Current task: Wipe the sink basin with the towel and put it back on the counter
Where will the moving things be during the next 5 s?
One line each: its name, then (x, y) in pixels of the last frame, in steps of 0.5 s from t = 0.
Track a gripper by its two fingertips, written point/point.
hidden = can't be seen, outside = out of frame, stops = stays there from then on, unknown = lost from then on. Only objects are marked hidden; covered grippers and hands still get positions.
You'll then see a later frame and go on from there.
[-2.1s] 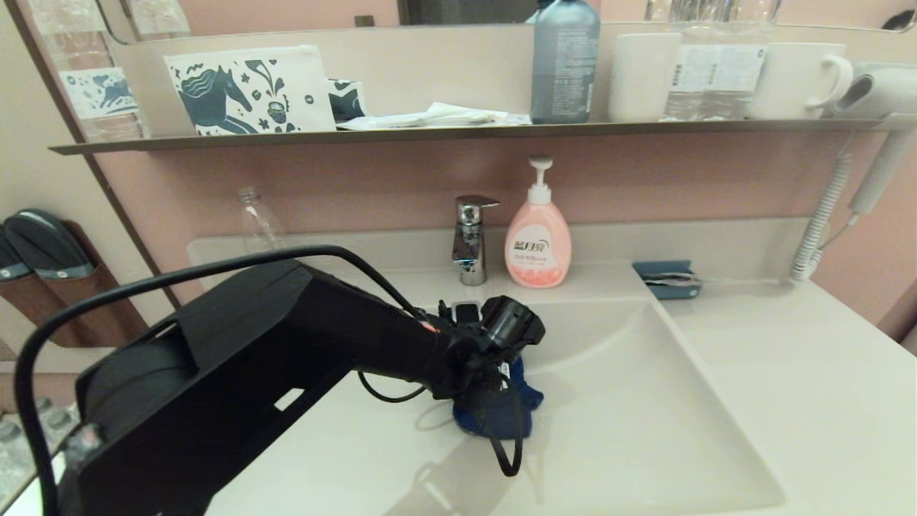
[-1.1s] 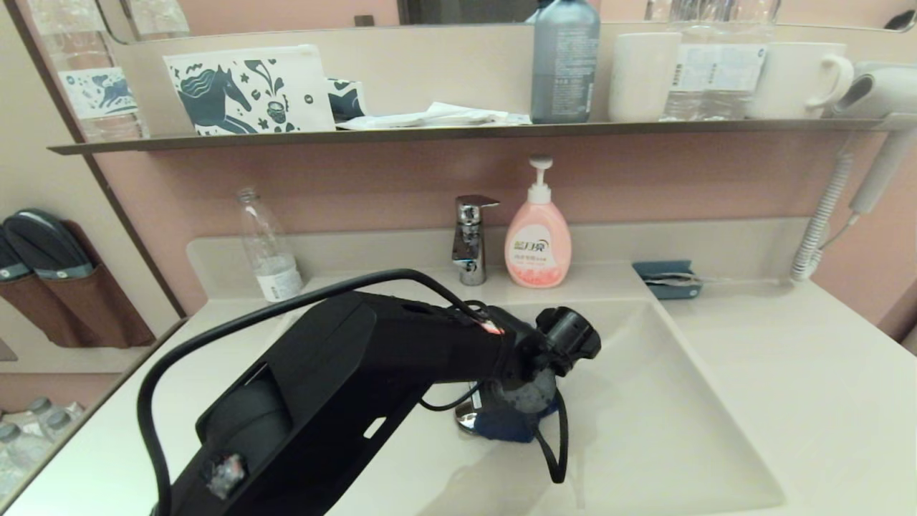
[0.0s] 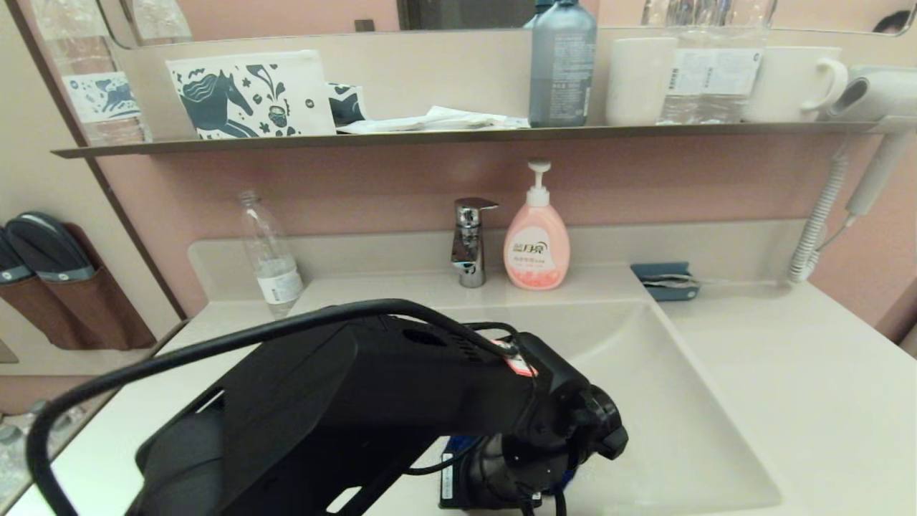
blue towel: (516, 473) (475, 467) (425, 448) (392, 420) (383, 411) (377, 416) (381, 420) (397, 423) (408, 424) (430, 413) (454, 400)
robot's left gripper: (464, 492)/(466, 492) (383, 484)/(386, 485) (318, 444)/(320, 444) (307, 401)/(309, 401) (301, 393)/(302, 394) (281, 404)/(283, 405) (297, 405)/(299, 406) (346, 397)/(349, 397) (381, 380)/(383, 380) (427, 373)/(429, 373) (482, 361)/(483, 361)

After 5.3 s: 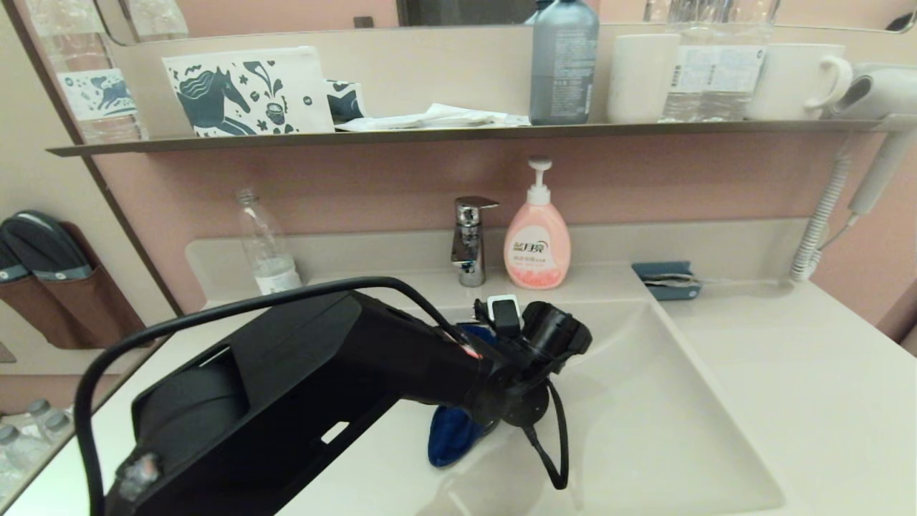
blue towel: (467, 393) hidden hidden hidden hidden hidden (354, 419) (351, 393) (345, 398) (339, 413) (332, 425)
robot's left gripper: (500, 355)/(502, 355) (528, 381)/(530, 381) (452, 431)/(454, 431) (289, 481)/(291, 481) (218, 466)/(220, 467) (259, 423)/(261, 424) (291, 366)/(293, 367) (289, 339)/(291, 340) (267, 363)/(268, 363) (235, 414)/(237, 414) (223, 434)/(225, 435)

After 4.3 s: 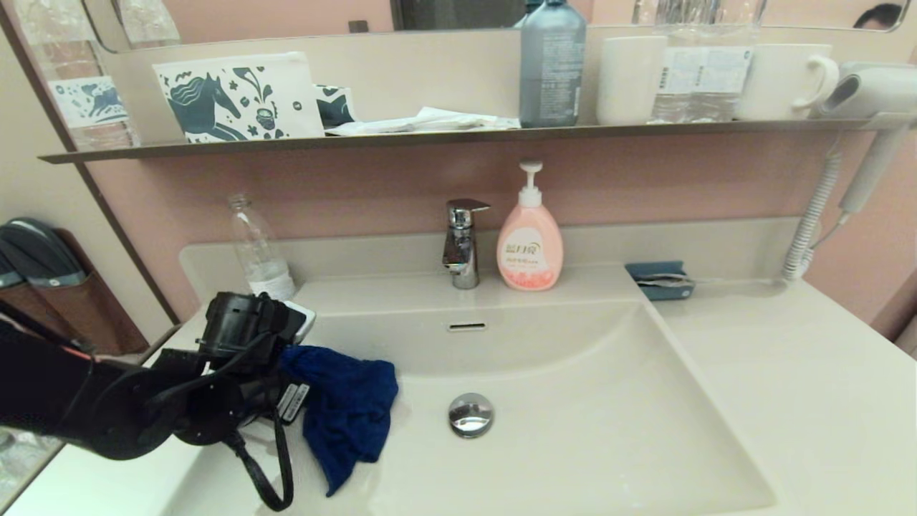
blue towel: (341, 409) (334, 422) (330, 426) (326, 408) (328, 378) (358, 387) (360, 392) (356, 396) (346, 405) (327, 426) (311, 445)
robot's left gripper: (243, 396)/(245, 397) (225, 430)/(227, 431) (217, 445)/(219, 446) (251, 347)/(253, 348) (291, 308)/(294, 308) (333, 351)/(335, 351) (324, 358)/(325, 359) (295, 372)/(296, 373) (269, 408)/(271, 409) (236, 465)/(238, 467) (197, 499)/(200, 500)

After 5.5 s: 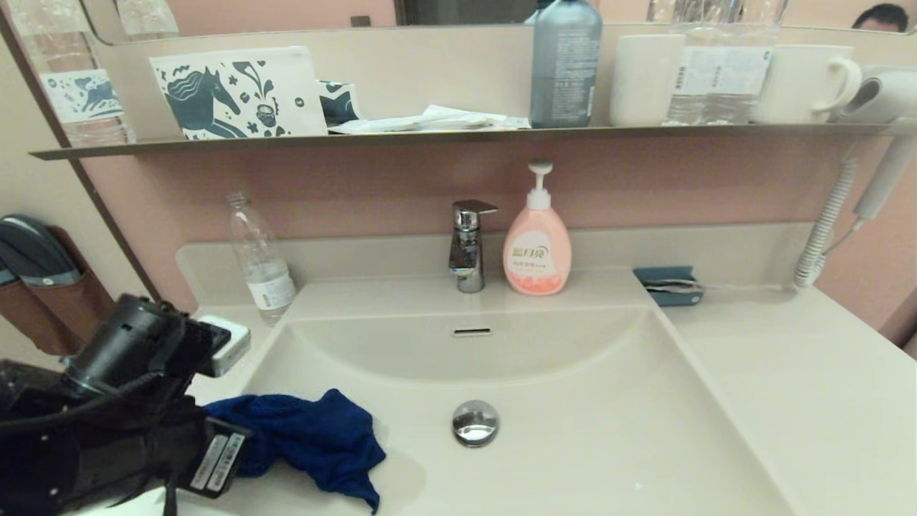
blue towel: (305, 441) (257, 412) (198, 378) (133, 355) (136, 374) (150, 387) (163, 400) (156, 409) (149, 418) (145, 424) (145, 424)
robot's left gripper: (216, 431)/(219, 432) (181, 354)/(185, 354) (94, 310)/(98, 311) (26, 276)/(30, 277) (42, 310)/(46, 311) (84, 336)/(87, 337) (133, 357)/(136, 358) (134, 351)/(182, 360) (108, 370)/(183, 387) (127, 360)/(200, 378) (157, 365)/(161, 365)

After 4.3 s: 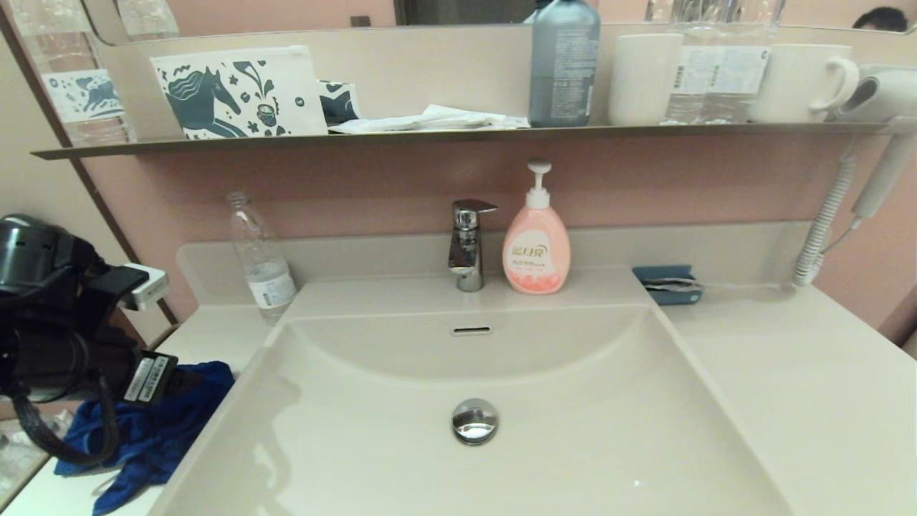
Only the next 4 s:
robot's left gripper: (121, 366)/(198, 385) (144, 364)/(185, 371) (161, 377)/(163, 378) (138, 379)/(140, 380) (30, 414)/(32, 414) outside outside outside outside

